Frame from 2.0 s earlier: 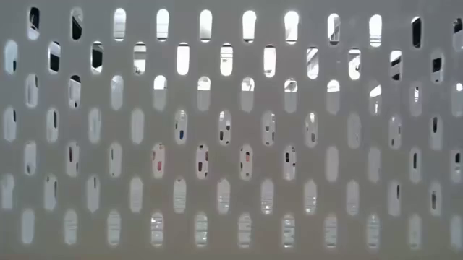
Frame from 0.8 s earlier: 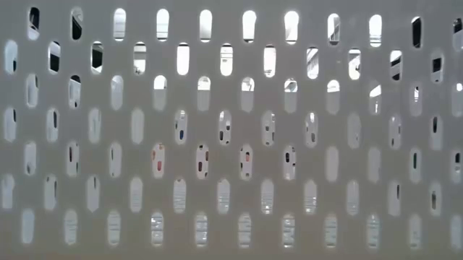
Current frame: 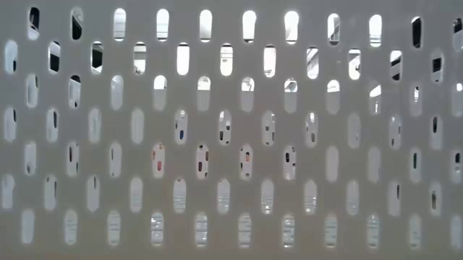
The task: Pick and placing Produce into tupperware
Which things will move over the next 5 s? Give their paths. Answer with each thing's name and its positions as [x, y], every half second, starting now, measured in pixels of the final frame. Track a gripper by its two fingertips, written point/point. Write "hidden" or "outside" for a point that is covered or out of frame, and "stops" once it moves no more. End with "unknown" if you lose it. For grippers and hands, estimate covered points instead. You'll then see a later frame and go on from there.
black robot gripper: outside outside outside outside outside outside outside [304, 83]/[329, 83] [302, 93]/[329, 93] [300, 108]/[329, 108] [293, 130]/[322, 130]

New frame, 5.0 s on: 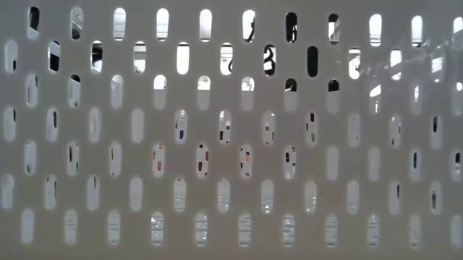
black robot gripper: [293, 130]/[322, 130] [293, 141]/[322, 141] [293, 146]/[322, 146] [293, 148]/[322, 148] [293, 148]/[322, 148] [293, 148]/[322, 148] [295, 150]/[320, 150] [296, 151]/[319, 151] [297, 152]/[318, 152] [297, 152]/[318, 152] [290, 127]/[312, 127]

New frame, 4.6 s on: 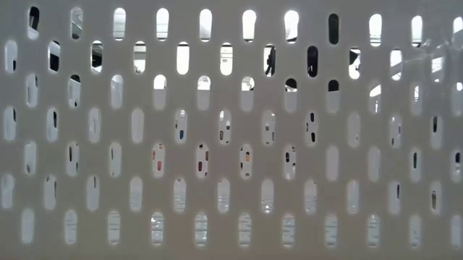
black robot gripper: [297, 152]/[318, 152] [288, 121]/[311, 121] [280, 90]/[303, 90] [273, 65]/[297, 65] outside outside outside outside outside outside outside

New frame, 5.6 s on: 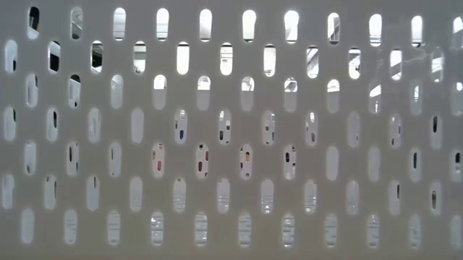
red round produce: hidden hidden [222, 38] [202, 57] [204, 102] [212, 152] [217, 183] [217, 187] stops
black robot gripper: outside outside [204, 35]/[239, 45] [185, 53]/[219, 66] [187, 95]/[222, 107] [194, 144]/[230, 153] [197, 151]/[237, 161] [193, 94]/[243, 111] outside outside outside

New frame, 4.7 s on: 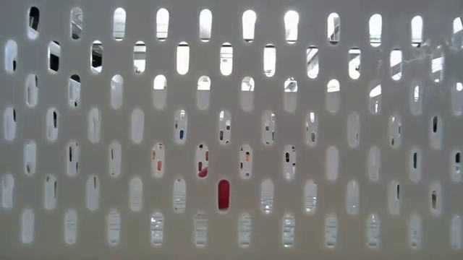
black robot gripper: outside outside outside outside outside outside outside outside [307, 90]/[336, 90] [326, 108]/[354, 108] [331, 118]/[360, 118]

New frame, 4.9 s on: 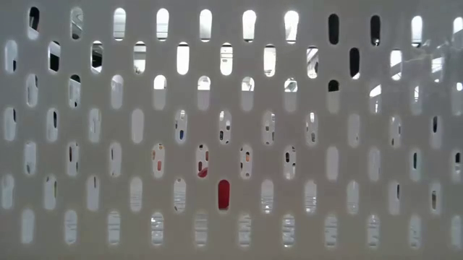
black robot gripper: [329, 116]/[358, 116] [339, 126]/[368, 126] [347, 136]/[376, 136] [347, 145]/[375, 145] [344, 148]/[373, 148] [344, 148]/[373, 148] [344, 148]/[373, 148] [345, 148]/[371, 148] [347, 148]/[369, 148] [341, 137]/[362, 137] [334, 119]/[356, 119]

